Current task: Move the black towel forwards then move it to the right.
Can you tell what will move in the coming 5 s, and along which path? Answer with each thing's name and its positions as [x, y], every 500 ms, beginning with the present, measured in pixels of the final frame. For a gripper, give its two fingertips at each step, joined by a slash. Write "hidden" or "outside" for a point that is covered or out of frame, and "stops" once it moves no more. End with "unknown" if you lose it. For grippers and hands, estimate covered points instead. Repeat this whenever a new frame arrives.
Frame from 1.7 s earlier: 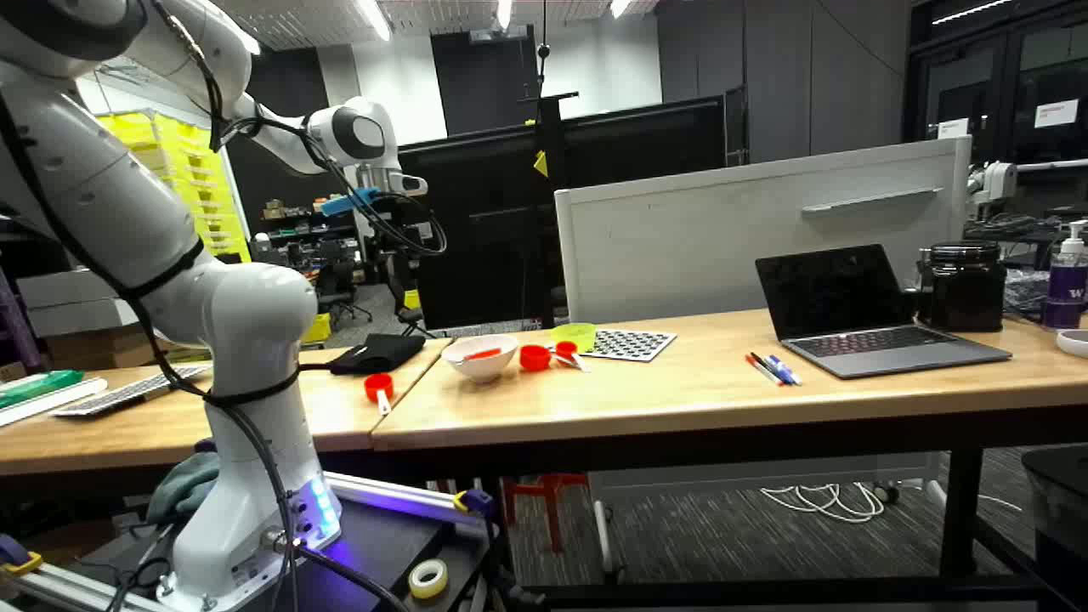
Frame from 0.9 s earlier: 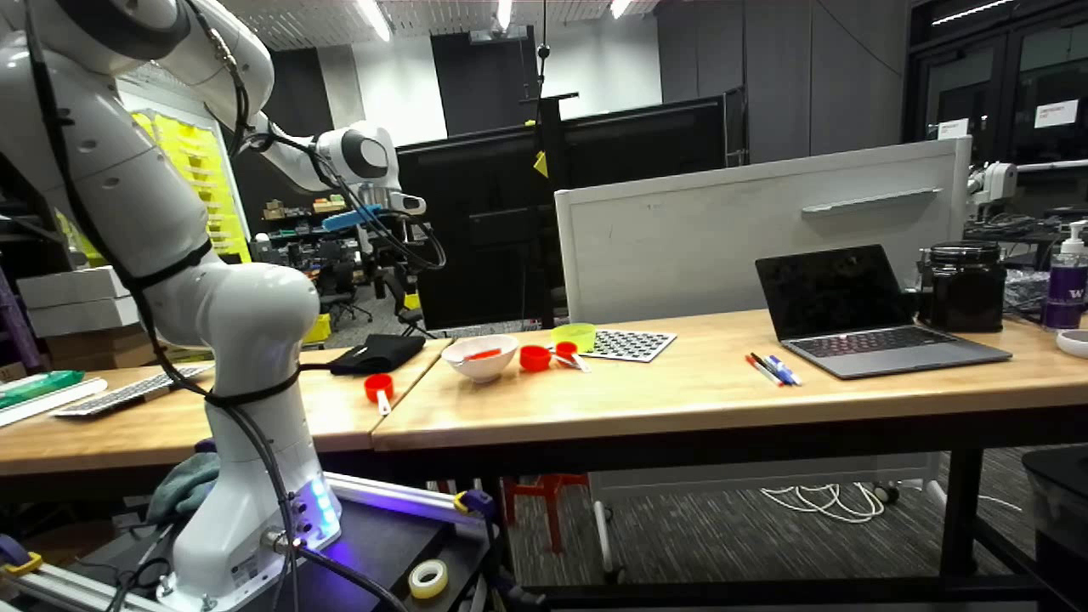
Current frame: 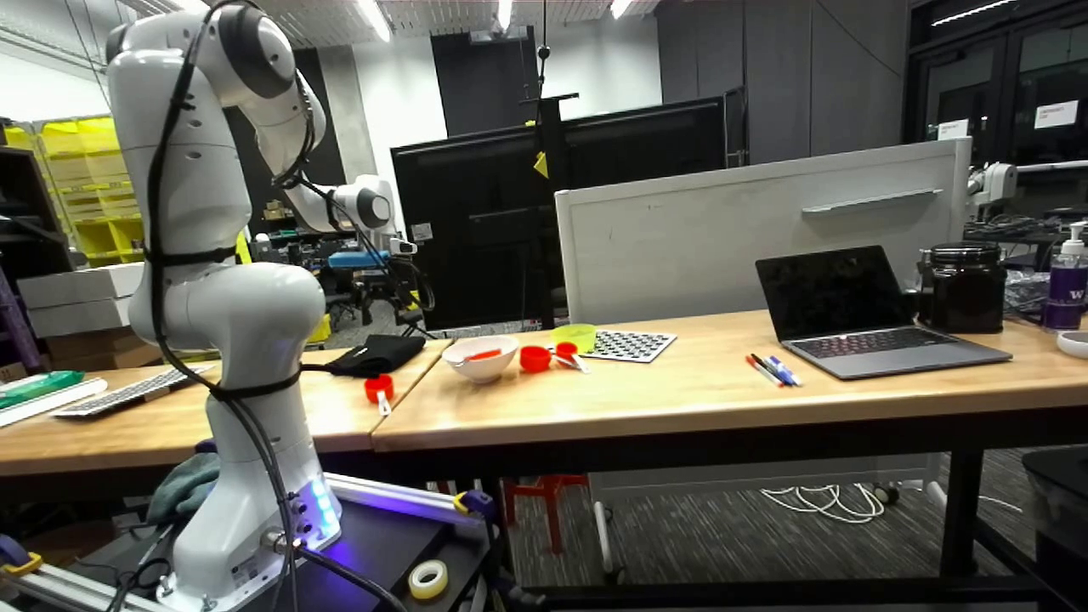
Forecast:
black towel: [372, 354] [372, 354] [371, 354] [370, 354] [369, 354] [369, 354] [367, 349] [364, 339] [356, 328] [340, 329] [321, 337]
gripper: [399, 323]/[369, 323] [388, 337]/[357, 335] [392, 350]/[362, 348] [387, 354]/[367, 352] [375, 350]/[372, 350] [373, 347]/[373, 347] [370, 334]/[369, 334] [363, 313]/[363, 313] [356, 287]/[356, 287] [322, 276]/[322, 276] [292, 277]/[291, 277]

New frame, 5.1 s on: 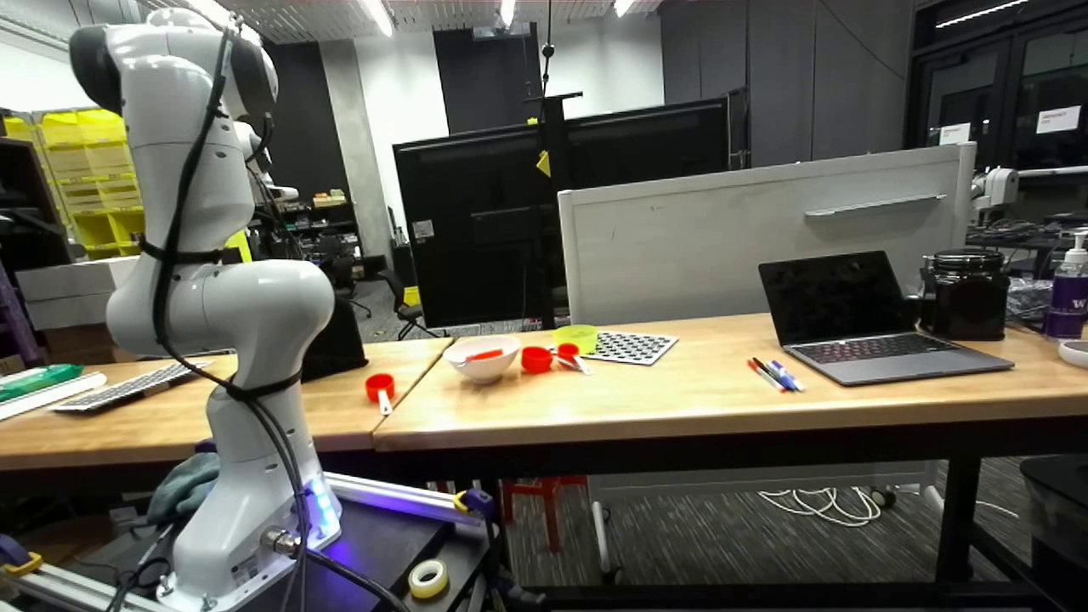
black towel: [316, 340] [308, 350] [316, 360] [324, 368] [329, 371] [334, 373] [344, 374] [356, 373] [369, 371] [386, 367] [398, 366]
red measuring cup with white handle: [379, 391] [379, 391] [379, 391] [379, 391] [379, 391] [379, 391] [382, 391] [391, 390] [400, 389] [408, 389] [411, 391]
gripper: [285, 276]/[285, 276] [278, 289]/[278, 289] [309, 320]/[309, 320] [335, 343]/[334, 343] [345, 366]/[345, 366] [351, 377]/[351, 377] [369, 376]/[369, 376] [391, 370]/[391, 370] [412, 364]/[412, 363] [433, 355]/[433, 355] [449, 345]/[449, 345]

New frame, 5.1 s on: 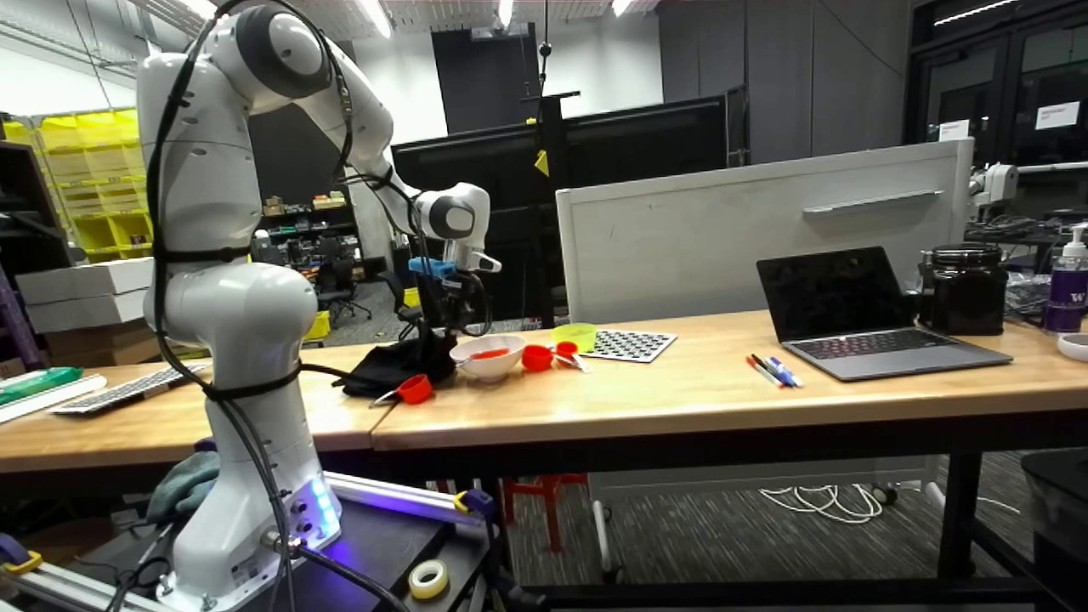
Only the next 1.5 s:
gripper: [451, 344]/[450, 344] [460, 342]/[456, 340] [462, 331]/[446, 327] [440, 307]/[420, 303]

